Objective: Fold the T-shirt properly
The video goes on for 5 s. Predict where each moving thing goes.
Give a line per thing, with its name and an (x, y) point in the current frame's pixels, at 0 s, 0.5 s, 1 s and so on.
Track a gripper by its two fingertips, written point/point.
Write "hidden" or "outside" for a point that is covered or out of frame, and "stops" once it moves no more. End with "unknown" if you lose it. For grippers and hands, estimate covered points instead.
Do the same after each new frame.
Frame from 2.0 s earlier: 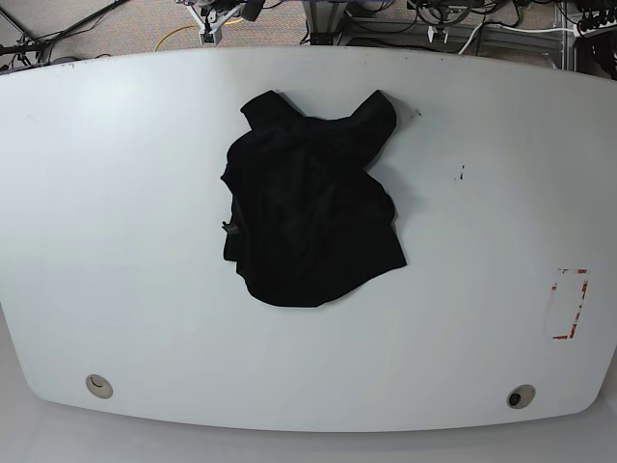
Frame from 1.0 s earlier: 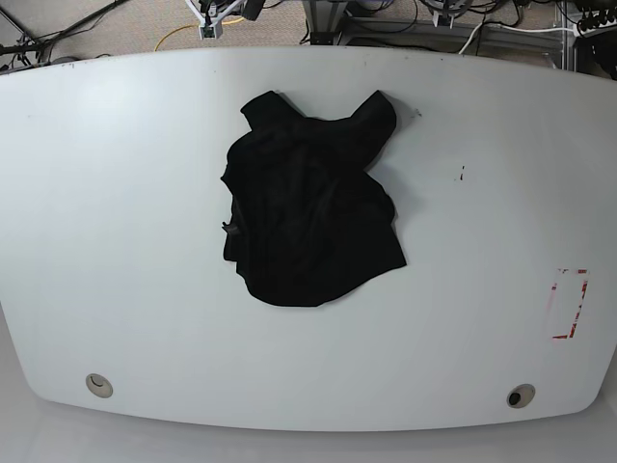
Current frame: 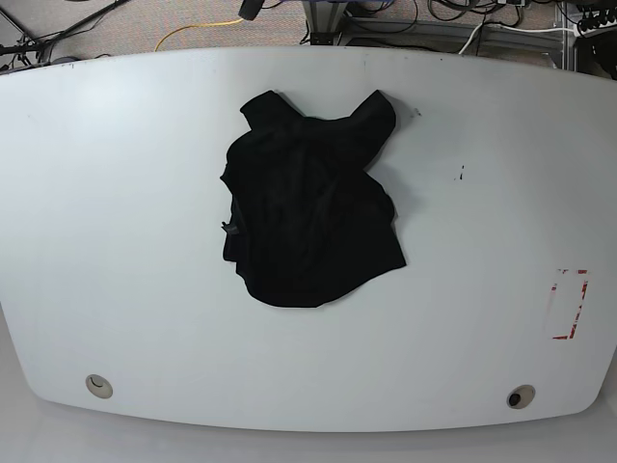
black T-shirt: (308, 205) (308, 205) (308, 205) (308, 204) (308, 203) (308, 203) (302, 206) (279, 248) (262, 280) (247, 307) (241, 311)
robot's left gripper: (499, 7)/(476, 4) (511, 33)/(484, 28) (510, 56)/(469, 50) (510, 72)/(469, 67) (504, 97)/(463, 92) (504, 120)/(463, 115) (459, 151)/(418, 142) (420, 150)/(381, 131) (392, 184)/(353, 168) (317, 214)/(282, 197) (282, 247)/(264, 241)
robot's right gripper: outside (197, 35)/(190, 35) (226, 130)/(201, 134) (232, 165)/(207, 169) (257, 158)/(233, 164) (248, 169)/(246, 169) (225, 233)/(222, 234) (214, 351)/(210, 353) (202, 413)/(199, 415) (188, 458)/(185, 460) (196, 458)/(193, 461)

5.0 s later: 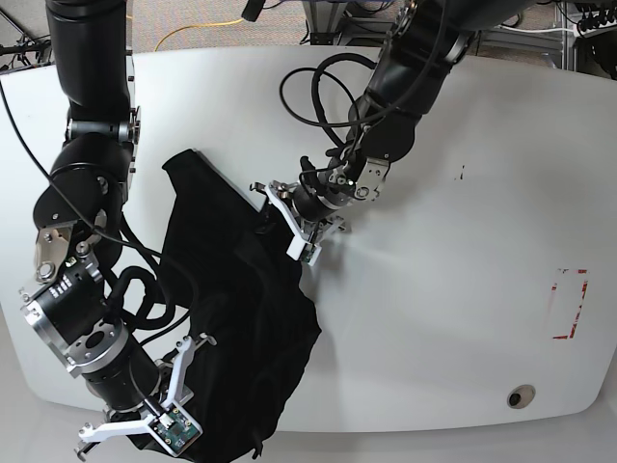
black T-shirt: (241, 311) (235, 308) (255, 293) (240, 290) (237, 291) (239, 288) (265, 307) (326, 355) (334, 360) (317, 333) (311, 260)
robot's left gripper: (282, 247)/(264, 241) (298, 239)/(297, 239) (400, 258)/(399, 257) (448, 266)/(441, 262) (370, 225)/(342, 203) (350, 231)/(323, 212) (355, 226)/(354, 226) (469, 324)/(468, 323) (598, 380)/(597, 380) (576, 294)/(575, 294) (553, 215)/(551, 214)
robot's right gripper: (196, 458)/(193, 461) outside outside outside outside outside outside outside outside (106, 378)/(103, 378) (114, 246)/(111, 246)

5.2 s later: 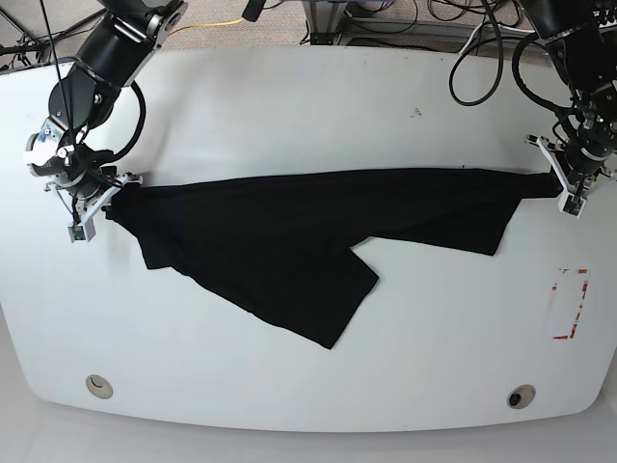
black T-shirt: (308, 231) (317, 223) (325, 215) (328, 212) (327, 211) (337, 251) (356, 318) (374, 383) (354, 384) (312, 301) (310, 253)
robot's left gripper: (563, 197)/(562, 196) (568, 173)/(566, 172) (562, 163)/(561, 163) (562, 163)/(560, 163) (562, 164)/(560, 163) (549, 214)/(547, 214) (576, 318)/(574, 317) outside (614, 376)/(612, 376) (557, 248)/(556, 247) (536, 163)/(535, 162)
robot's right gripper: (112, 211)/(110, 211) (124, 199)/(87, 197) (211, 258)/(175, 269) (251, 267)/(219, 276) (251, 262)/(250, 263) (227, 304)/(225, 305) (175, 407)/(173, 408) outside outside (117, 291)/(115, 292) (131, 187)/(129, 188)

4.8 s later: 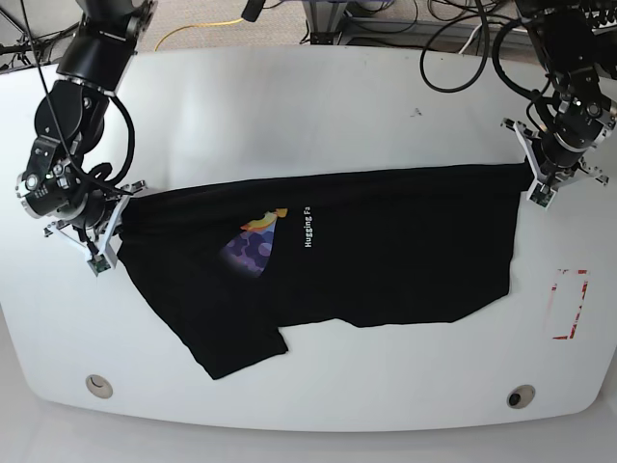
black T-shirt: (310, 255) (310, 251) (309, 248) (308, 248) (308, 249) (308, 249) (308, 249) (314, 234) (332, 193) (354, 164) (363, 162)
robot's left gripper: (538, 185)/(537, 185) (541, 203)/(540, 202) (531, 242)/(529, 241) (521, 250)/(520, 249) (537, 273)/(508, 261) (555, 247)/(526, 237) (525, 238)/(497, 228) (514, 221)/(508, 219) (521, 154)/(515, 150) (556, 125)/(538, 115) (563, 125)/(538, 113)
robot's right gripper: (122, 223)/(120, 224) (133, 170)/(130, 171) (140, 171)/(138, 171) (139, 198)/(136, 199) (143, 196)/(112, 204) (127, 178)/(88, 181) (158, 180)/(123, 177) (141, 166)/(131, 166) (114, 127)/(104, 128) (115, 113)/(71, 122) (218, 134)/(186, 152)

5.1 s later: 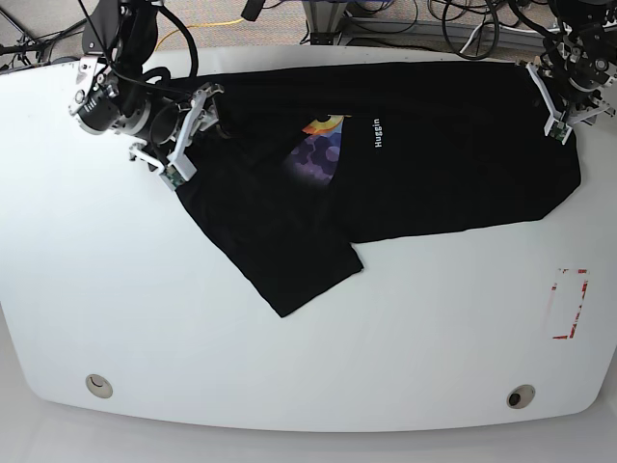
black T-shirt: (364, 162) (364, 162) (364, 162) (365, 160) (366, 158) (364, 159) (364, 161) (360, 172) (359, 176) stops
robot's left gripper: (563, 125)/(538, 113) (563, 130)/(538, 118) (563, 130)/(538, 118) (562, 131)/(537, 118) (557, 132)/(533, 119) (561, 133)/(536, 120) (560, 133)/(536, 120) (553, 131)/(529, 117) stops
robot's right gripper: (233, 139)/(202, 158) (279, 134)/(253, 154) (269, 149)/(243, 167) (270, 145)/(244, 163) (274, 148)/(272, 150) (275, 145)/(263, 155) (269, 156)/(269, 156) (268, 206)/(267, 207) (262, 235)/(262, 236) (260, 252)/(260, 253) (258, 267)/(253, 270)

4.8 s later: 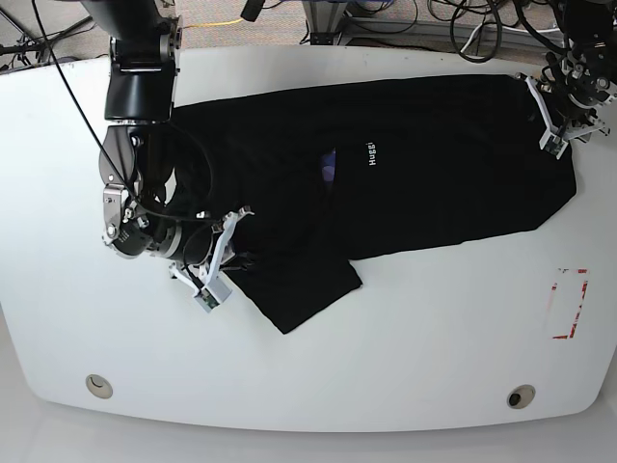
black T-shirt: (357, 179) (355, 180) (355, 180) (354, 179) (349, 173) (343, 167) (339, 155) stops
robot's left gripper: (553, 134)/(530, 120) (553, 135)/(530, 121) (560, 143)/(536, 130) (577, 153)/(552, 146) (571, 130)/(548, 125) (572, 123)/(559, 120) (581, 118)/(557, 110) (591, 158)/(560, 146) (609, 195)/(578, 188) (597, 205)/(565, 198) (588, 196)/(558, 189)
robot's right gripper: (258, 265)/(257, 265) (246, 249)/(207, 269) (173, 175)/(136, 190) (163, 134)/(135, 143) (185, 130)/(159, 138) (158, 112)/(154, 113) (144, 93)/(123, 98) (141, 133)/(101, 143) (156, 217)/(118, 225) (194, 265)/(161, 272) (239, 264)/(212, 269)

